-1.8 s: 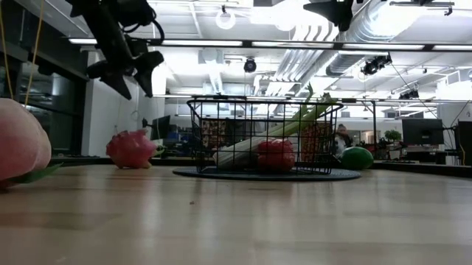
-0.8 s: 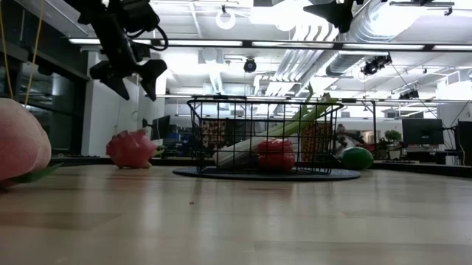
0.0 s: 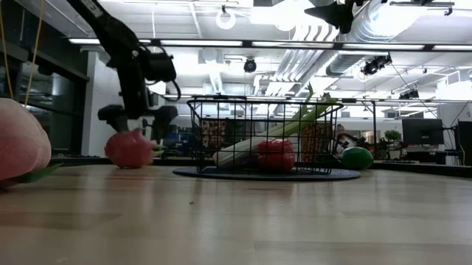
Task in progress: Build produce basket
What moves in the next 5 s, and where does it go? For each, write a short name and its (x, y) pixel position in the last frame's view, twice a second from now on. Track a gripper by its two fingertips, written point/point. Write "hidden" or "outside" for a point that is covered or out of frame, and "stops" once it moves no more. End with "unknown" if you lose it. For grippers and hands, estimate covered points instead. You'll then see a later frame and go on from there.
pink dragon fruit: (131, 149) (131, 147) (144, 99) (183, 32) (216, 31) (234, 71) (243, 96) (239, 115) (254, 145) (272, 149) (273, 149)
red bell pepper: (276, 155) (276, 155) (276, 155) (276, 155) (276, 155) (276, 155) (276, 155) (285, 155) (299, 155) stops
robot's left gripper: (128, 143)/(156, 144) (125, 161)/(154, 164) (136, 120)/(152, 118) (190, 14)/(199, 1) (252, 29)/(262, 21) (264, 89)/(273, 87) (258, 100)/(270, 96) (251, 92)/(268, 80) (240, 22)/outside outside outside
robot's right gripper: outside/(304, 12) outside/(304, 14) outside/(304, 15) outside/(304, 14) outside/(304, 0) outside/(304, 9) outside/(304, 11) outside/(304, 12) outside/(304, 13) outside/(304, 14) outside/(306, 21)

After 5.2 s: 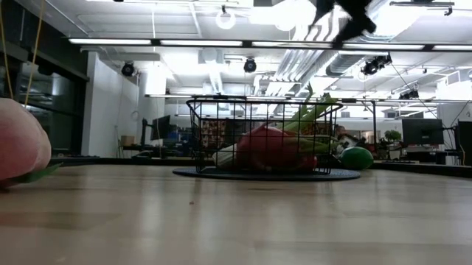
green lime: (356, 158) (356, 158) (356, 158) (356, 158) (357, 159) (351, 124) (330, 58) (305, 12) (276, 35) (242, 85) (232, 105)
robot's right gripper: (310, 36)/(332, 49) (349, 113)/(365, 109) (357, 143)/(366, 135) (354, 154)/(362, 146) (353, 162)/(361, 154) (352, 141)/(360, 136) (323, 51)/(334, 57) outside/(302, 18) outside/(290, 18) (232, 76)/(246, 90) (220, 98)/(239, 116)

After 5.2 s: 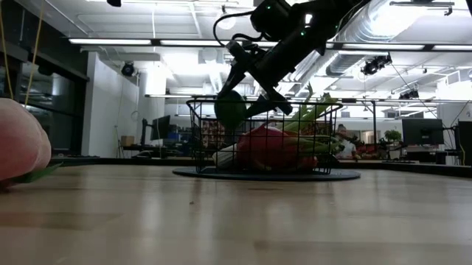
green lime: (230, 110) (223, 141) (223, 154) stops
robot's left gripper: outside outside outside outside outside outside (63, 66)/(67, 14) outside outside outside outside
robot's right gripper: (220, 98)/(239, 116) (217, 95)/(242, 119) (248, 49)/(265, 70) outside/(300, 10) outside/(310, 3) outside/(310, 7) outside/(310, 15) outside/(310, 21) outside/(310, 24) outside/(310, 32) (313, 5)/(311, 36)

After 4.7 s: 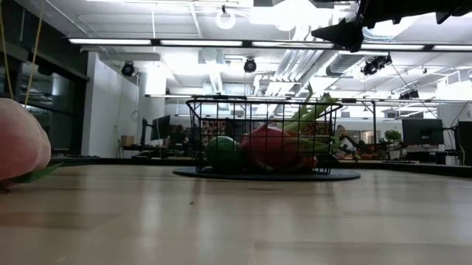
yellow-green pear: hidden hidden hidden (93, 1) (154, 11) (214, 20) (228, 80) (225, 124) (219, 129) (215, 131) (215, 131)
robot's left gripper: outside outside outside (93, 5)/outside outside (221, 23)/(230, 3) (222, 88)/(232, 80) (220, 119)/(227, 120) (217, 121)/(223, 122) (213, 106)/(222, 108) (228, 28)/(241, 9)

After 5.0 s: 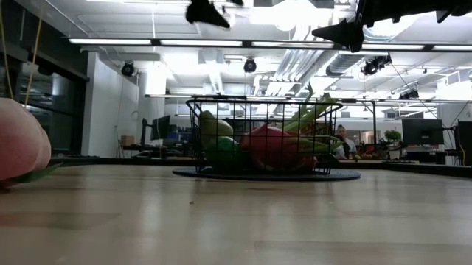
dark avocado: hidden hidden hidden hidden hidden hidden hidden (429, 32) (291, 34) (294, 16) (296, 45)
robot's left gripper: (228, 28)/(241, 9) (195, 19)/outside (195, 19)/outside (194, 23)/outside (195, 21)/outside (195, 21)/outside (195, 21)/outside (195, 20)/outside (197, 16)/outside (198, 12)/outside (198, 11)/outside
robot's right gripper: outside/(311, 33) outside/(311, 34) outside/(328, 31) outside outside outside outside (412, 31)/(409, 57) (282, 26)/(283, 43) (285, 0)/(281, 25) (280, 9)/(281, 30)

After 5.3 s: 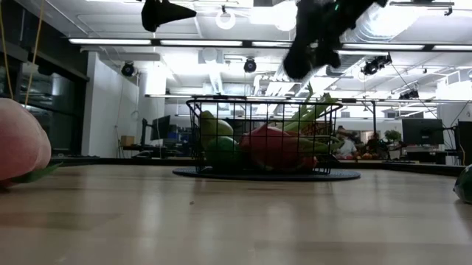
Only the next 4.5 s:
dark avocado: (298, 63) (298, 104) (304, 117) (310, 127) stops
robot's left gripper: (197, 14)/outside (196, 15)/outside (196, 15)/outside (196, 17)/outside (197, 15)/outside (195, 9)/outside (195, 9)/outside (168, 14)/outside (14, 63)/(40, 24) (0, 115)/(47, 107)
robot's right gripper: (287, 62)/(295, 75) (289, 106)/(295, 111) (293, 108)/(297, 112) (303, 105)/(304, 110) (292, 9)/(290, 45) outside/(293, 1) outside/(293, 5) outside/(294, 14) outside/(294, 17) outside/(295, 24)

